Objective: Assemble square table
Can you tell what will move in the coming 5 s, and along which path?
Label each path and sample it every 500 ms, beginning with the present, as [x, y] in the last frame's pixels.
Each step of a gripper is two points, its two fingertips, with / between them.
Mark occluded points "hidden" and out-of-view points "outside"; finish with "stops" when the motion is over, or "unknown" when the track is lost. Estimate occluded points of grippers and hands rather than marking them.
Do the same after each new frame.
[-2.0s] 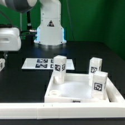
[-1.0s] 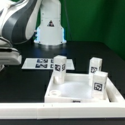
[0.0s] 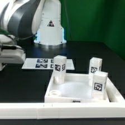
white table leg with tags: [2, 64] [10, 59] [18, 54] [23, 56] [29, 58] [38, 60] [46, 61] [51, 65] [54, 69] [58, 74] [58, 77]
gripper: outside/[2, 64] [10, 54]/[19, 55] [10, 54]/[20, 56] [18, 57]/[28, 58] [24, 55]/[34, 56] [33, 56]/[44, 58] [36, 56]/[47, 58] [43, 58]/[55, 60] [45, 66]/[57, 67] [50, 69]/[62, 71] [52, 71]/[63, 73]

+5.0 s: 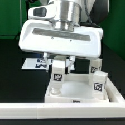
white table leg with tags: [58, 77] [57, 79] [56, 82] [54, 82] [54, 82] [54, 82] [54, 82] [54, 82] [53, 82] [52, 82] [52, 82]
white square tabletop: [77, 90] [77, 90] [75, 90] [75, 90] [74, 90] stops
white table leg with tags: [60, 70] [59, 70] [57, 70] [56, 70] [55, 70] [55, 70] [55, 70] [55, 70] [55, 70] stops
white table leg with tags: [95, 72] [95, 72] [93, 72] [91, 71] [91, 71] [91, 71] [91, 71] [91, 71] [90, 71] [89, 71] [89, 71]
white table leg with tags: [99, 87] [99, 86] [98, 86] [98, 86] [98, 86] [98, 86] [98, 86] [98, 86] [97, 85] stops
gripper: [52, 71]/[63, 73] [51, 74]/[63, 76] [50, 78]/[62, 79] [46, 77]/[67, 80] [39, 60]/[67, 63] [35, 62]/[63, 65] [37, 63]/[64, 64] [37, 69]/[63, 70] [38, 72]/[61, 74] [44, 73]/[56, 74] [46, 72]/[56, 75]

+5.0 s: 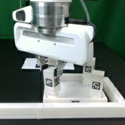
white table leg with tags: [52, 82] [54, 83] [57, 83] [57, 83] [57, 83] [56, 83] [55, 83] [56, 83] [57, 83] [61, 84] [60, 85]
white square tabletop: [73, 90] [72, 89] [70, 89] [70, 89] [70, 89] [70, 89] [70, 89] [70, 89] [69, 88] [68, 87] [68, 87]
white table leg with tags: [54, 70] [50, 71] [47, 71] [47, 71] [47, 71] [47, 71] [47, 71] [46, 71] [45, 71] [42, 72] [42, 72]
white table leg with tags: [89, 71] [85, 70] [80, 69] [80, 69] [80, 69] [80, 69] [80, 69] [80, 68] [78, 68] [74, 67] [74, 67]
white table leg with tags: [97, 85] [97, 83] [97, 81] [97, 81] [97, 81] [96, 82] [96, 82] [96, 82] [96, 81] [95, 79] [95, 79]
gripper: [46, 72]/[56, 75] [52, 72]/[57, 76] [52, 71]/[58, 77] [46, 70]/[63, 78] [42, 71]/[66, 76] [41, 75]/[68, 75] [46, 76]/[63, 76] [49, 75]/[60, 76] [55, 74]/[63, 77] [59, 74]/[64, 78] [54, 72]/[71, 80]

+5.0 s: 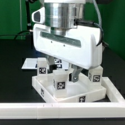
white table leg with tags: [60, 85] [60, 85] [60, 85] [60, 84] [60, 84] [61, 85] [62, 85] [63, 85] stops
gripper: [54, 72]/[71, 80] [49, 73]/[74, 78] [44, 75]/[71, 76] [48, 76]/[65, 76] [52, 75]/[63, 77] [58, 74]/[63, 78] [58, 72]/[66, 80] [55, 72]/[74, 79] [51, 76]/[77, 79] [53, 78]/[74, 78] [58, 78]/[70, 79]

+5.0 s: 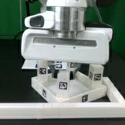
white table leg with tags: [63, 85] [67, 85] [69, 86] [69, 86] [69, 86] [69, 86] [70, 85] [67, 85] stops
white table leg with tags: [72, 66] [69, 66] [68, 66] [68, 66] [68, 66] [68, 66] [68, 66] [70, 66] stops
gripper: [58, 78]/[70, 79] [62, 77]/[71, 80] [63, 76]/[71, 81] [58, 76]/[80, 81] [56, 78]/[82, 79] [58, 80]/[83, 79] [65, 80]/[76, 80] [62, 79]/[73, 81] [62, 78]/[70, 81] [60, 76]/[79, 83] [56, 78]/[82, 81]

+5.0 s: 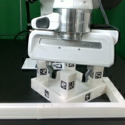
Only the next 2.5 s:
white table leg with tags: [67, 85] [66, 85] [64, 86] [63, 86] [62, 86] [62, 86]
white square tabletop: [69, 87] [69, 87] [69, 87] [68, 87] [78, 90] [83, 91]
white table leg with tags: [43, 73] [43, 73] [42, 73] [42, 73] [55, 71] [60, 70]
white table leg with tags: [70, 66] [70, 66] [71, 66] [72, 67] [89, 70] [95, 72]
white table leg with tags: [96, 76] [96, 76] [96, 77] [96, 78] [103, 84] [106, 87]
gripper: [56, 78]/[82, 81] [54, 79]/[79, 78] [50, 80]/[73, 76] [58, 79]/[68, 77] [56, 78]/[67, 78] [53, 73]/[73, 76]

